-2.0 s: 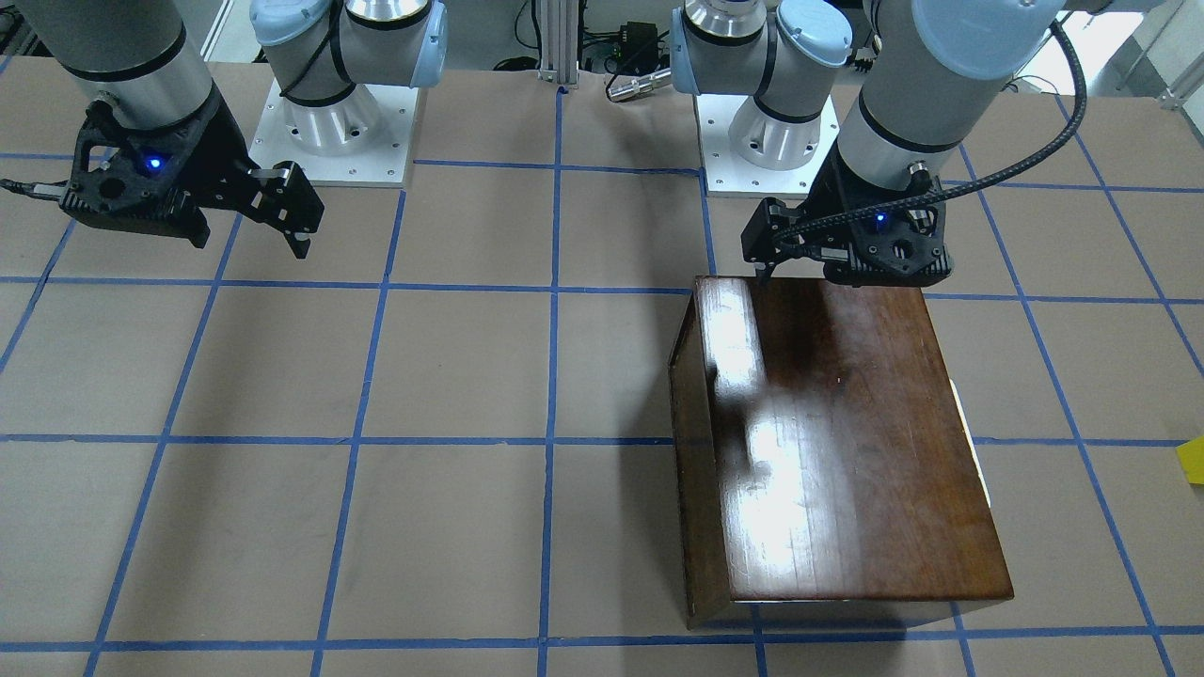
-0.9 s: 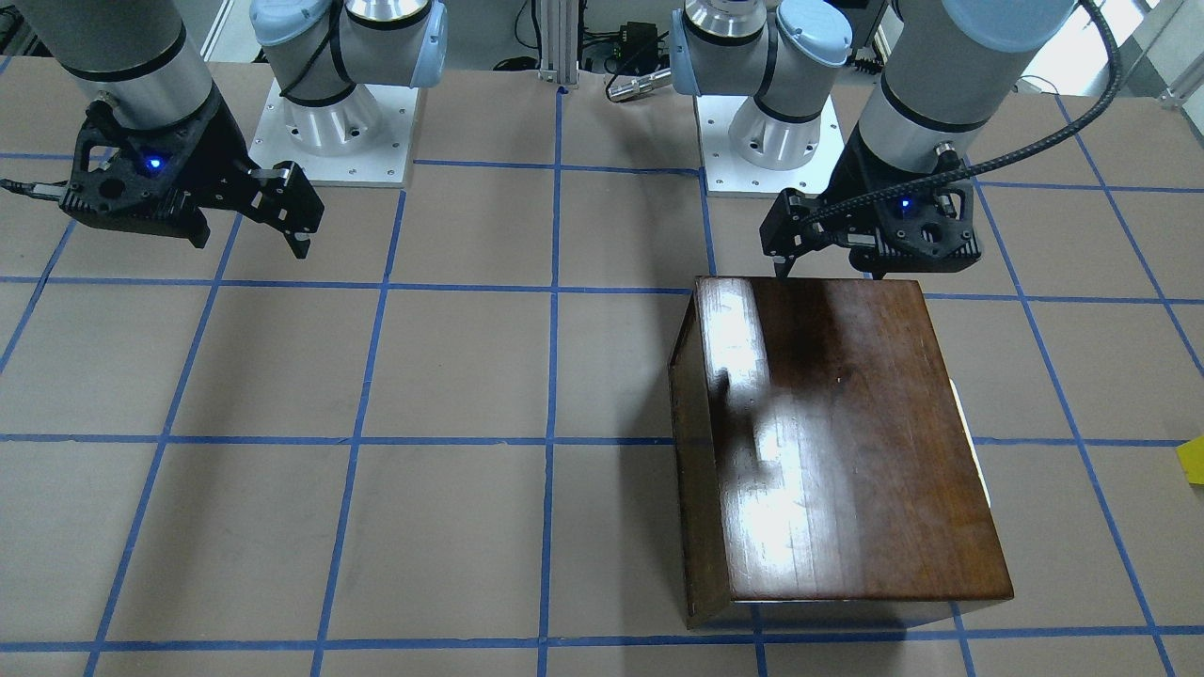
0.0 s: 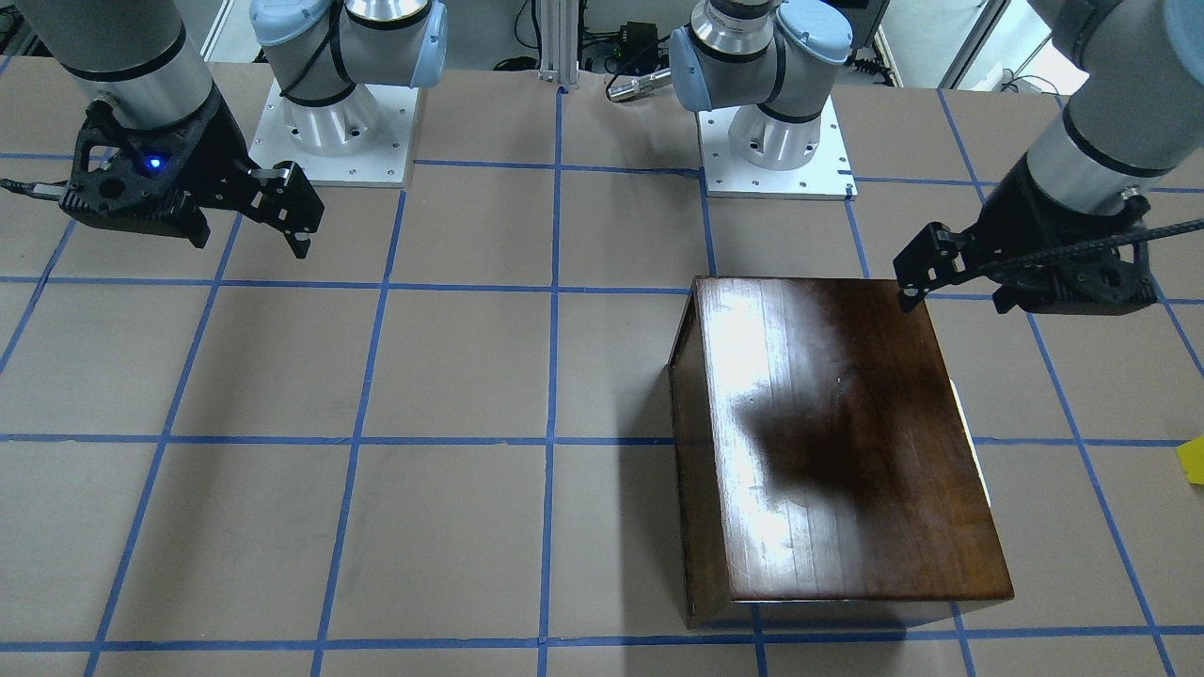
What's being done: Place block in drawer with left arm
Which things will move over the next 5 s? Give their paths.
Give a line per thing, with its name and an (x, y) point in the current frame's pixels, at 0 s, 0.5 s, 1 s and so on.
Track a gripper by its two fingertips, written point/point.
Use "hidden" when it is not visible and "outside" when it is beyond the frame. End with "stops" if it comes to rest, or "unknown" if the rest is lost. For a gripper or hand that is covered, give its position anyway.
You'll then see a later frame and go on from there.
robot's left gripper: (987, 305)/(901, 304) (1075, 333)/(993, 326) (1109, 383)/(1036, 367) (1070, 429)/(1009, 409) (1036, 447)/(982, 429) (1019, 451)/(969, 434) (1003, 452)/(956, 437) (999, 454)/(953, 440) (1004, 457)/(957, 444) (1019, 461)/(969, 447) (1035, 463)/(981, 449)

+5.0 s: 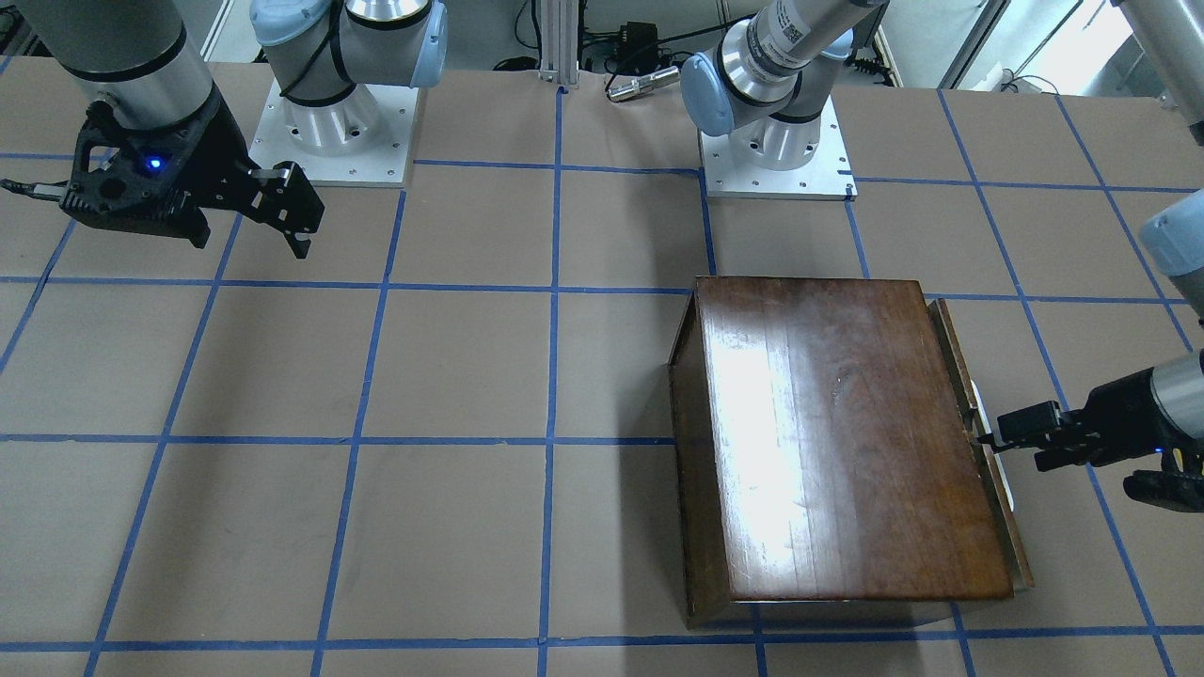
wooden drawer with pale interior: (871, 449) (880, 449) (889, 449) (899, 449) (909, 449) (921, 450) (933, 450) (945, 451) (955, 451) (962, 451) (965, 451)
robot's left gripper: (1036, 463)/(982, 449) (1046, 466)/(990, 450) (1057, 469)/(1000, 454) (1071, 473)/(1013, 457) (1083, 475)/(1023, 459) (1095, 479)/(1034, 462) (1111, 478)/(1050, 462) (1125, 481)/(1063, 464) (1134, 479)/(1072, 463) (1142, 479)/(1079, 463) (1151, 482)/(1087, 466)

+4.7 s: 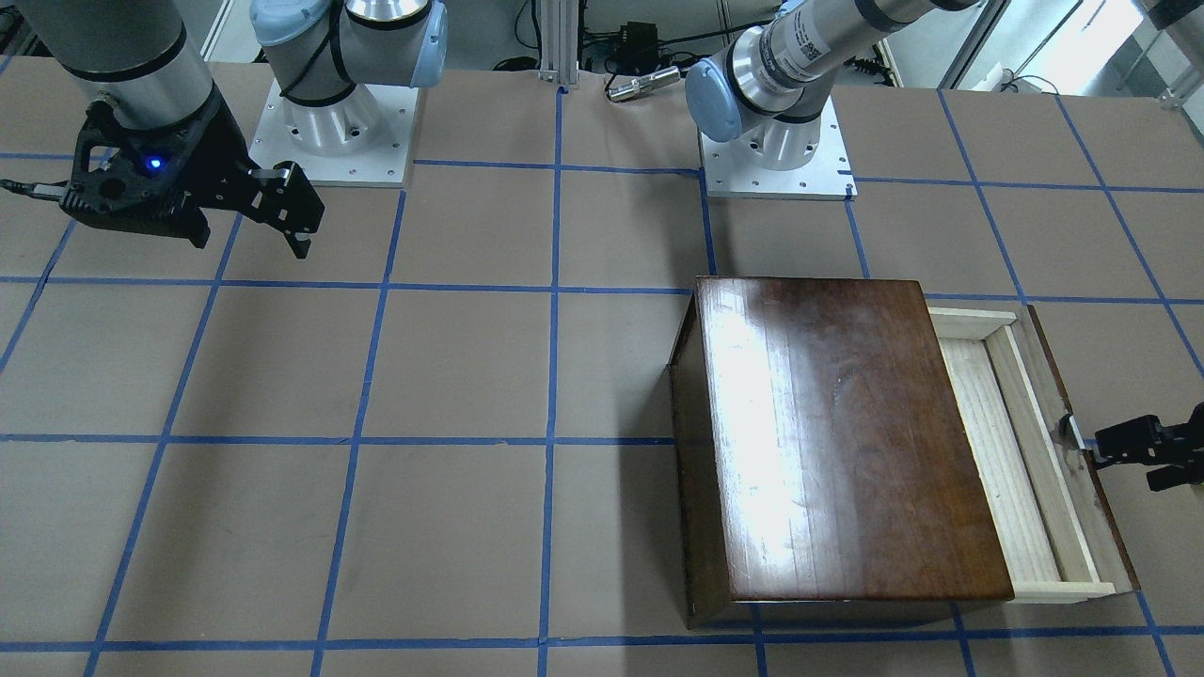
robot's left gripper: (1146, 481)/(1083, 465) (1164, 474)/(1099, 461) outside/(1183, 455) outside outside outside/(1200, 466) outside/(1194, 462) outside/(1202, 464) outside outside outside/(1159, 412)

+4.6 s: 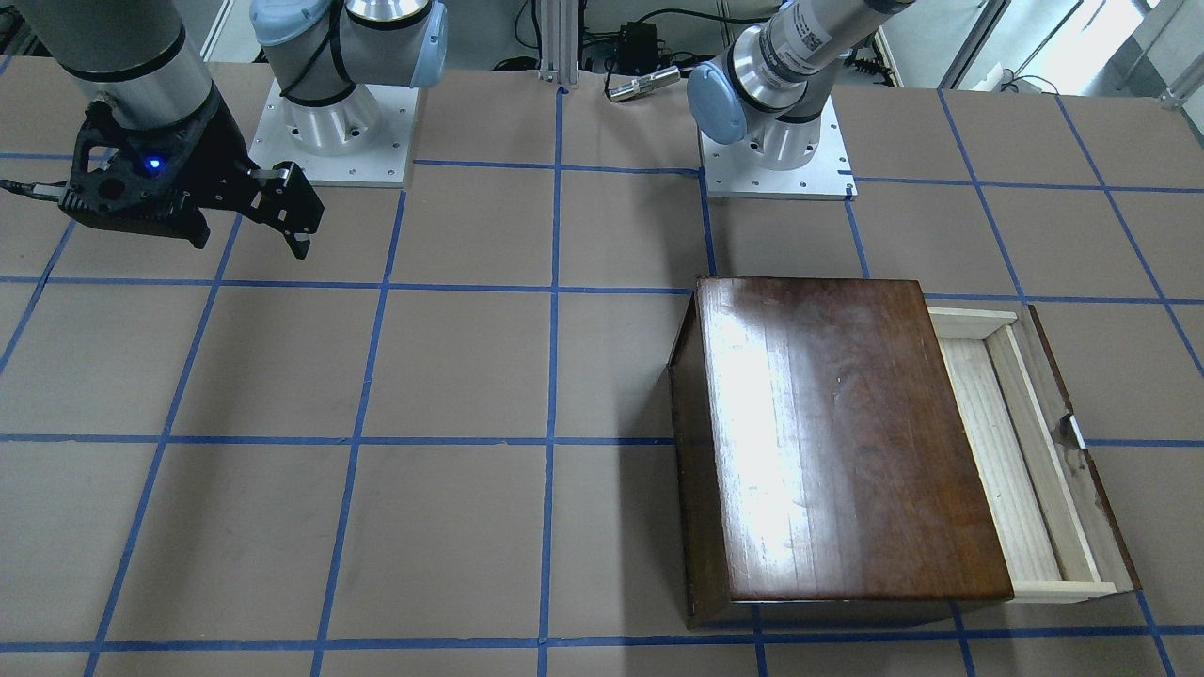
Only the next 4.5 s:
yellow block: hidden hidden hidden (1019, 443) (1004, 446) stops
robot's left gripper: outside (1179, 422)/(1129, 417) (1073, 436)/(1029, 432) (1033, 451)/(992, 447) (1034, 446)/(982, 441) (1074, 424)/(996, 416) (1040, 377)/(946, 371) (933, 354)/(838, 346) (868, 322)/(779, 316) (865, 300)/(777, 294)

